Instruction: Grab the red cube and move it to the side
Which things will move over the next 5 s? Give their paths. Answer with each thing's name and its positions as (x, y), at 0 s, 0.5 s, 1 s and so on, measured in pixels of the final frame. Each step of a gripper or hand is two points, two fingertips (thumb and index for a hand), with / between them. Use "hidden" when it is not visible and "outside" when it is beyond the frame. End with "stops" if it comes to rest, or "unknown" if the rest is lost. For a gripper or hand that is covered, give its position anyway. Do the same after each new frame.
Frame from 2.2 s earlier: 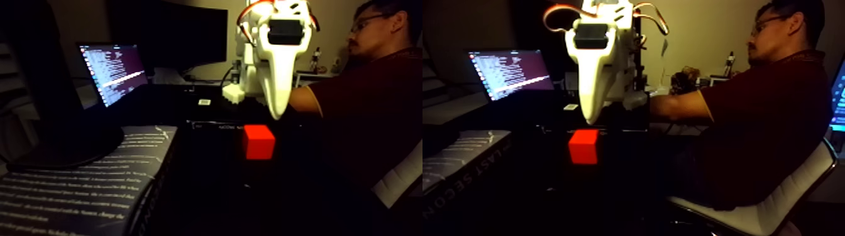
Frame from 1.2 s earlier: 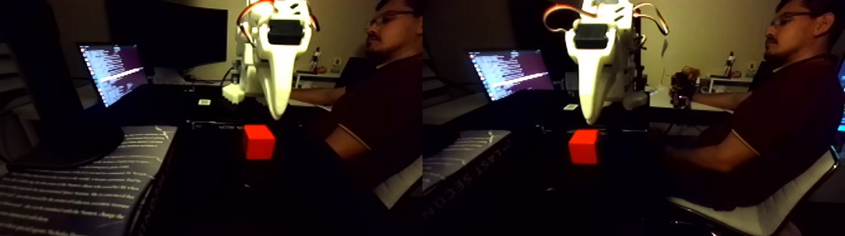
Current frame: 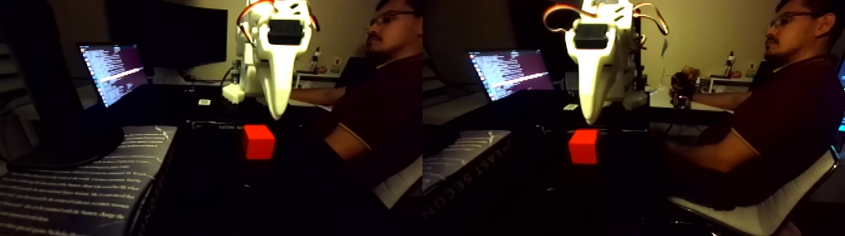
white robot gripper: (276, 117)/(279, 115) (276, 117)/(279, 115) (276, 117)/(279, 115) (276, 117)/(279, 115) (275, 104)/(280, 100) (269, 87)/(275, 83) (252, 84)/(260, 84) (250, 90)/(257, 90) (248, 93)/(265, 96) (244, 102)/(286, 109) (241, 114)/(287, 122)
operator's hand: outside (681, 92)/(673, 90) (682, 91)/(674, 88) (683, 91)/(675, 88) (685, 83)/(676, 81) (685, 70)/(676, 69) (684, 65)/(675, 64) stops

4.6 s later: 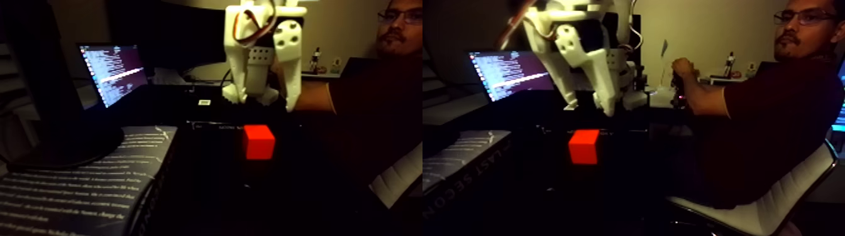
white robot gripper: (243, 103)/(289, 111) (240, 116)/(287, 124) (240, 118)/(285, 123) (240, 120)/(283, 123) (240, 124)/(285, 128) (240, 129)/(287, 135) (239, 135)/(286, 142) (239, 138)/(284, 146) (239, 138)/(275, 144) (239, 138)/(272, 145) (241, 127)/(275, 132)

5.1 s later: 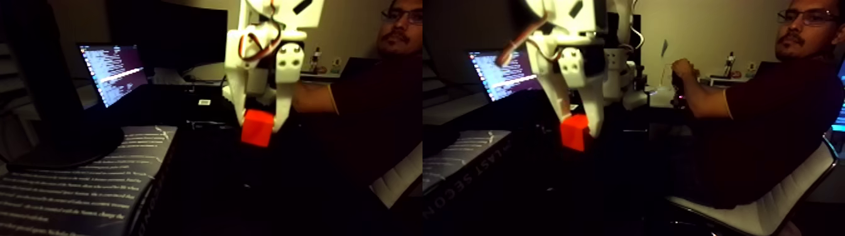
red cube: (257, 128) (243, 77) (227, 51) (188, 89) (153, 104) (142, 113) (135, 122) (129, 132) (129, 132) (122, 138) (120, 139)
white robot gripper: (242, 124)/(276, 129) (228, 73)/(261, 81) (217, 47)/(245, 56) (186, 90)/(194, 98) (155, 105)/(153, 113) (145, 115)/(140, 123) (139, 125)/(133, 134) (133, 136)/(127, 145) (133, 136)/(127, 145) (134, 133)/(129, 144) (168, 77)/(184, 86)

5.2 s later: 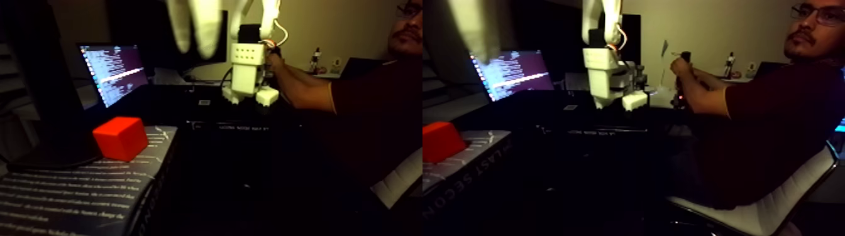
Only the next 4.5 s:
white robot gripper: (184, 53)/(209, 59) (262, 59)/(269, 57) (274, 91)/(281, 89) (276, 109)/(280, 105) (277, 115)/(280, 112) stops
operator's hand: (681, 61)/(672, 63) (685, 72)/(676, 72) (684, 85)/(675, 85) (683, 90)/(675, 88) (683, 92)/(675, 90) (683, 92)/(675, 90) outside outside (631, 101)/(625, 104) (631, 100)/(625, 103)

